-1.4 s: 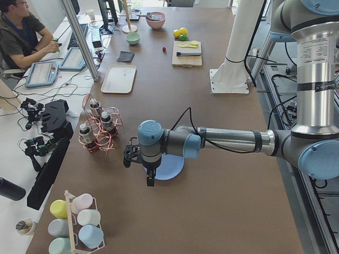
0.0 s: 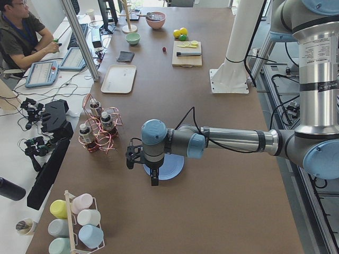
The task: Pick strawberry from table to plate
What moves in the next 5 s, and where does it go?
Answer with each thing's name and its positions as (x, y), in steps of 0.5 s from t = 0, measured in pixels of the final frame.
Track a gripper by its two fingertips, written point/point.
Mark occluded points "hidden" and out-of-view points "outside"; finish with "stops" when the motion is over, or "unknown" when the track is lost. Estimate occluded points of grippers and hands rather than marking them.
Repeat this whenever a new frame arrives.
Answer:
blue plate: (164, 165) (164, 165) (164, 165) (164, 165) (164, 165) (164, 165) (164, 162) (164, 159) (164, 155) (161, 143) (158, 131)
robot's left gripper: (155, 181)/(154, 162) (157, 181)/(158, 163) (157, 181)/(158, 163) (156, 181)/(157, 162) (155, 180)/(156, 161) (154, 180)/(156, 162) (152, 184)/(156, 167) (152, 187)/(156, 171) (154, 185)/(158, 171) (155, 180)/(157, 176) (155, 159)/(155, 159)
robot's right gripper: (169, 7)/(167, 3) (170, 7)/(167, 3) (170, 8)/(167, 4) (170, 9)/(167, 5) (170, 9)/(167, 5) (169, 10)/(166, 6) (167, 10)/(165, 7) (167, 11)/(165, 7) (167, 11)/(165, 7) (167, 11)/(165, 7) (163, 12)/(161, 8)

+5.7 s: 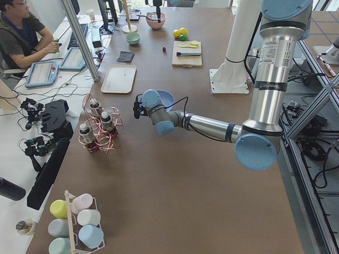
blue plate: (158, 101) (165, 87) (171, 78) (172, 78) (174, 78) stops
red strawberry: (164, 50) (164, 50) (164, 50) (164, 50) (164, 50) (164, 49) (163, 48) (165, 51) (171, 62) (176, 72) (178, 76)
robot's left gripper: (157, 116)/(156, 115) (164, 97)/(164, 97) (174, 91)/(173, 90) (177, 89)/(177, 88) (177, 88)/(177, 88) (178, 91)/(177, 84) (178, 91)/(177, 83) (170, 92)/(169, 83) (150, 112)/(151, 102) (143, 127)/(146, 116) (146, 130)/(148, 118)
robot's right gripper: (159, 24)/(159, 21) (160, 35)/(160, 30) (160, 44)/(159, 40) (162, 51)/(161, 46) (164, 51)/(163, 47) (165, 51)/(164, 49) (163, 49)/(163, 47) (164, 49)/(164, 48) (173, 65)/(173, 64) (179, 76)/(179, 74) (177, 77)/(177, 76)

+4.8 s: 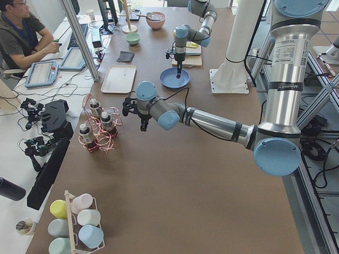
robot's left gripper: (145, 129)/(147, 118) (147, 131)/(149, 118) (147, 131)/(149, 118) (147, 131)/(149, 118) (145, 135)/(147, 121) (143, 147)/(147, 133) (148, 167)/(153, 150) (150, 183)/(156, 164) (153, 188)/(157, 168) stops
robot's right gripper: (178, 77)/(178, 75) (176, 78)/(176, 76) (176, 79)/(176, 77) (171, 71)/(172, 66) (160, 38)/(161, 35) (160, 14)/(159, 10) (167, 5)/(165, 1) stops

